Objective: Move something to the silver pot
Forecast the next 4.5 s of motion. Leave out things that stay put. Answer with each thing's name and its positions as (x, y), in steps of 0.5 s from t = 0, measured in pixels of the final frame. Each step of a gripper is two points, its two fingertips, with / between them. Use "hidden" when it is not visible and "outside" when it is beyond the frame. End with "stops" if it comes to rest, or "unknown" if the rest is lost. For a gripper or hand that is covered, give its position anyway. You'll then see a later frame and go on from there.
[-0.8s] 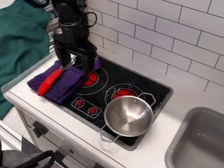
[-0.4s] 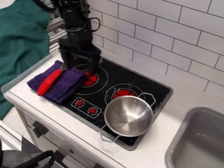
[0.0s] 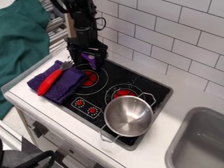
purple toy eggplant: (92, 60) (92, 60) (92, 60) (93, 59) (92, 56) (92, 51) (93, 83) (105, 104) (118, 112) (119, 119)
black robot gripper: (78, 65)/(98, 69) (79, 64)/(100, 68) (81, 64)/(101, 66) (84, 63)/(102, 65) (85, 61)/(99, 63) (86, 53)/(99, 59) (85, 83)/(101, 92) (97, 104)/(114, 114) (108, 107)/(128, 120) (106, 107)/(131, 121)

